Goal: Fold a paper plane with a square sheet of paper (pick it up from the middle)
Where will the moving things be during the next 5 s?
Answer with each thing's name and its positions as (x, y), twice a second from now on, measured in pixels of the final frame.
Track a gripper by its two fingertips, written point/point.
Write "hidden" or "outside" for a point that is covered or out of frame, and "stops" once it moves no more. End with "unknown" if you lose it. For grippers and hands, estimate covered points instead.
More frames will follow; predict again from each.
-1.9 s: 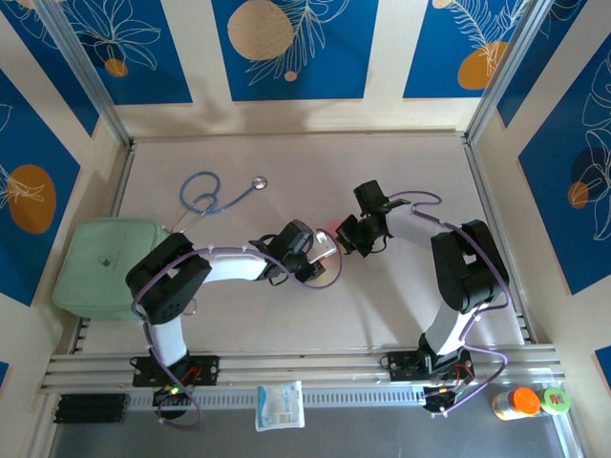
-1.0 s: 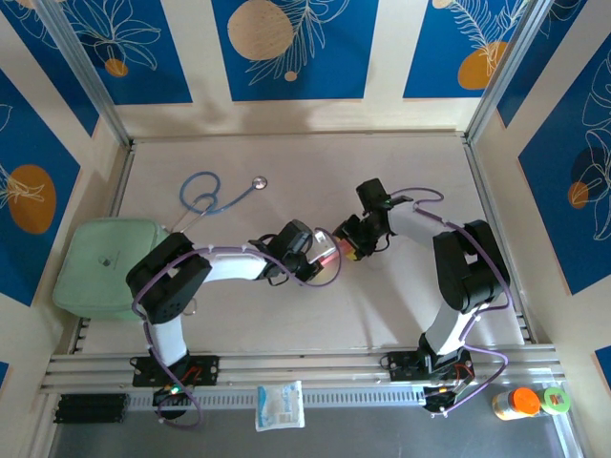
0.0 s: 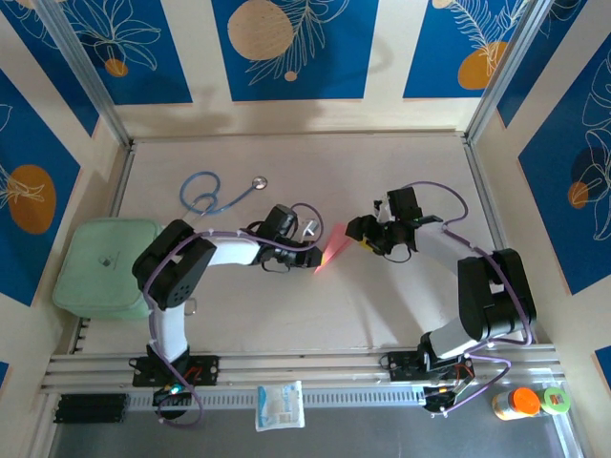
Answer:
robot's right gripper: (348, 235)/(361, 243) (339, 242)/(352, 250) stops

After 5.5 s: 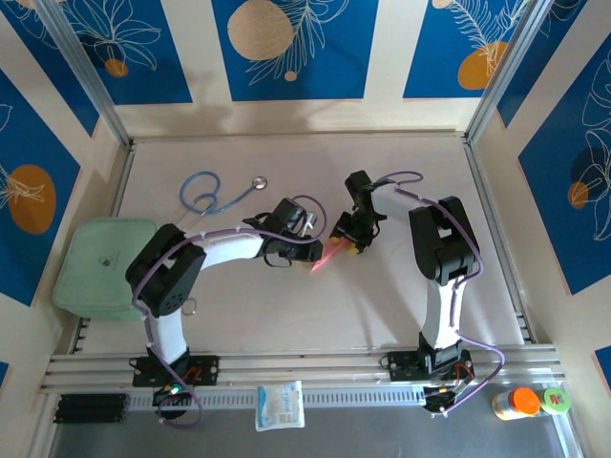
robot's left gripper: (310, 254)/(320, 255) (323, 255)/(328, 256) (323, 256)/(327, 256) (323, 256)/(325, 256) (323, 256)/(324, 256) (323, 256)/(324, 256) (324, 252)/(328, 252) (327, 251)/(329, 250) (324, 257)/(325, 256) stops

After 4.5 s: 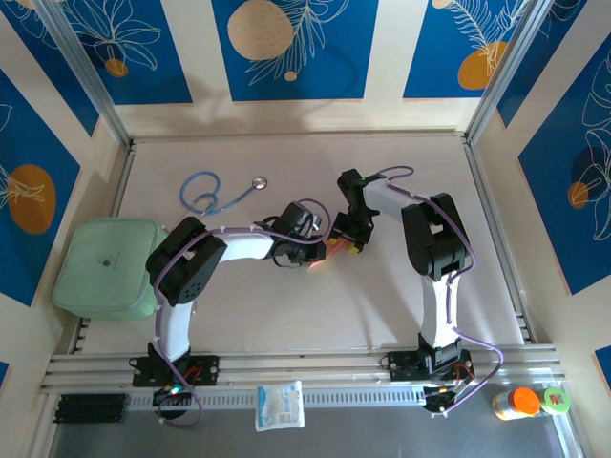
robot's right gripper: (338, 247)/(353, 253) (338, 241)/(354, 248) (341, 233)/(346, 235) (331, 241)/(333, 242) (335, 243)/(337, 244) (333, 244)/(335, 244) stops

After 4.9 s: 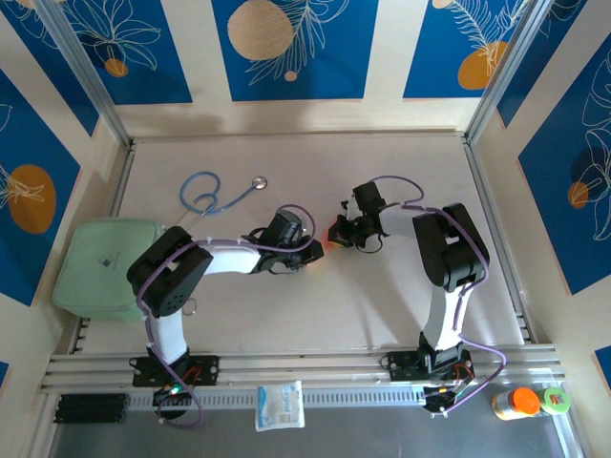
robot's left gripper: (319, 256)/(323, 254) (317, 258)/(322, 255) (317, 257)/(321, 255) (305, 257)/(314, 257) (308, 259)/(316, 261) (309, 260)/(314, 261) (311, 262)/(315, 263) (311, 262)/(315, 263) (311, 262)/(315, 262) (311, 255)/(318, 255) (321, 256)/(322, 256)

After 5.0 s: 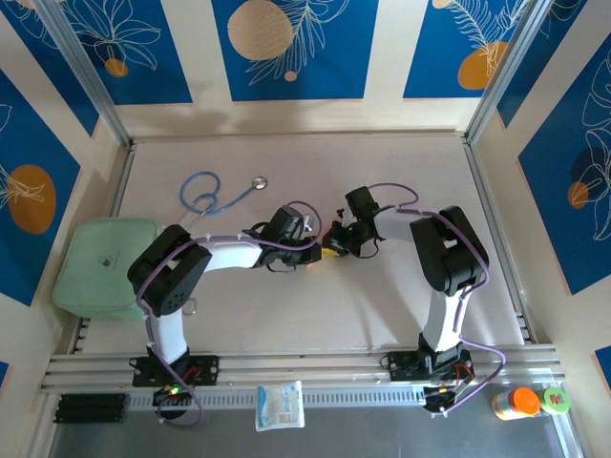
robot's right gripper: (325, 249)/(327, 250) (325, 249)/(327, 251) (326, 249)/(328, 250) (326, 248)/(329, 249) (334, 231)/(336, 232) (337, 236)/(339, 237) (322, 244)/(324, 245) (325, 238)/(329, 239) (332, 232)/(346, 236) (335, 232)/(346, 234) (341, 234)/(346, 235)

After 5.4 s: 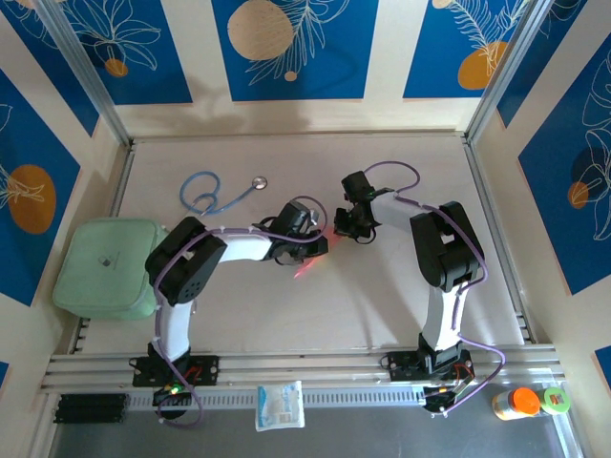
robot's left gripper: (324, 249)/(326, 249) (323, 251)/(324, 251) (323, 251)/(324, 251) (323, 252)/(323, 252) (323, 252)/(323, 252) (324, 254)/(324, 254) (320, 262)/(321, 261) (312, 265)/(314, 265) (309, 258)/(310, 258) stops
robot's right gripper: (340, 233)/(344, 234) (343, 231)/(349, 233) (330, 237)/(332, 237) (334, 239)/(335, 240) (354, 223)/(356, 224) (331, 235)/(333, 236) (329, 237)/(330, 238) (330, 237)/(331, 238) (331, 236)/(332, 237) (326, 231)/(328, 232) (315, 248)/(316, 248)

